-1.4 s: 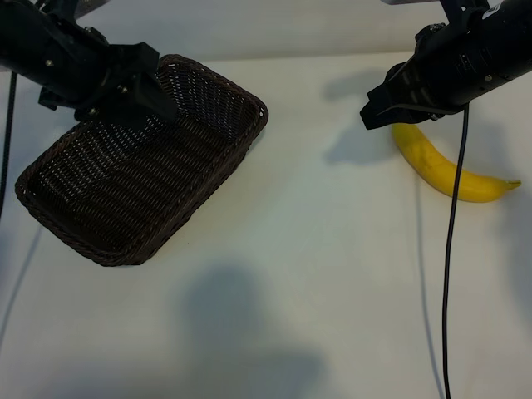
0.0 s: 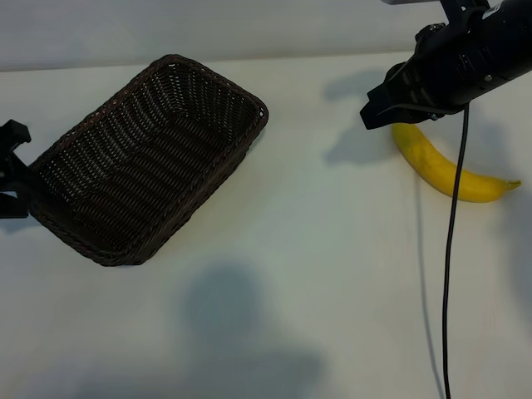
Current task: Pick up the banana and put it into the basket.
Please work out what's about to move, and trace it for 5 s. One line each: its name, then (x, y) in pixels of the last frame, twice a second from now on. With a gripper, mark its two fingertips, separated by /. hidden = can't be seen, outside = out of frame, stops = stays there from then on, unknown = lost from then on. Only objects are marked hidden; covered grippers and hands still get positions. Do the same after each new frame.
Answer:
dark brown wicker basket: (143, 159) (143, 159) (143, 159) (149, 163) (162, 159) (186, 137) (250, 132) (272, 144) (285, 149) (293, 153) (296, 154)
robot's left gripper: (19, 212)/(43, 193) (10, 221)/(35, 200) (2, 220)/(27, 199) (56, 231)/(79, 212) (60, 218)/(70, 211) (60, 180)/(71, 174) (155, 139)/(166, 137) (185, 148)/(195, 147) (199, 152)/(208, 150) (204, 154)/(214, 153) (195, 150)/(223, 144)

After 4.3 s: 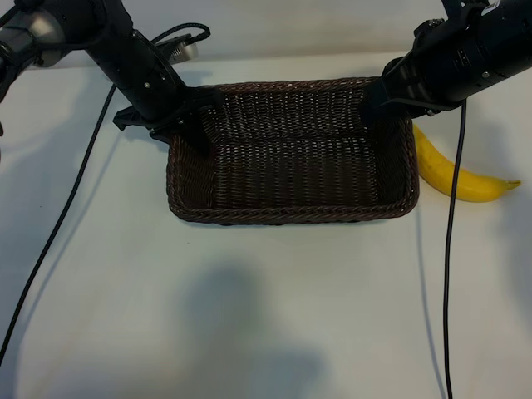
yellow banana: (446, 170) (446, 170) (446, 170) (446, 170) (446, 170) (446, 170) (446, 170) (446, 170) (446, 170) (450, 167) (480, 143)
robot's left gripper: (204, 153)/(213, 152) (200, 154)/(217, 151) (167, 107)/(200, 101) (120, 155)/(152, 154) (92, 134)/(124, 130) (92, 132)/(125, 128) (92, 122)/(125, 119) (92, 121)/(125, 118) (92, 120)/(125, 117) (92, 118)/(125, 115) (92, 115)/(125, 111)
robot's right gripper: (362, 115)/(376, 110) (362, 115)/(376, 110) (362, 115)/(376, 110) (362, 114)/(376, 110) (357, 127)/(382, 120) (411, 143)/(442, 132) (462, 144)/(493, 134) (456, 168)/(475, 149) (446, 177)/(463, 157) (439, 191)/(456, 173) (457, 183)/(475, 167)

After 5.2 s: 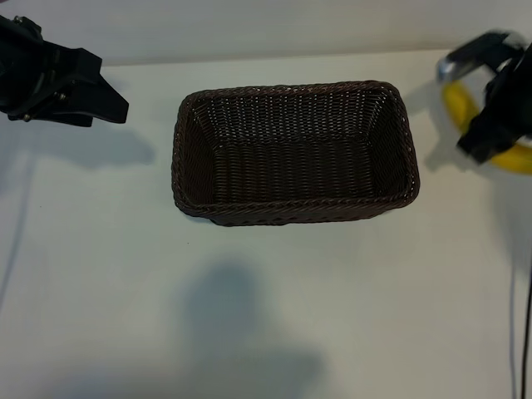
yellow banana: (490, 136) (409, 107) (360, 100) (358, 127) (343, 158) (326, 165) stops
robot's left gripper: (92, 115)/(125, 111) (92, 115)/(125, 111) (92, 117)/(125, 114) (92, 117)/(125, 114) (92, 117)/(125, 113) (99, 114)/(131, 109) (100, 113)/(132, 108) (102, 117)/(133, 113) (102, 123)/(133, 119) (101, 130)/(132, 126) (101, 130)/(132, 126)
robot's right gripper: (479, 160)/(500, 145) (427, 82)/(453, 76) (316, 140)/(339, 129) (334, 154)/(355, 140) (337, 118)/(368, 101) (435, 51)/(469, 43) (443, 93)/(473, 87) (444, 90)/(474, 85) (440, 98)/(470, 93) (436, 94)/(465, 89) (436, 91)/(465, 86)

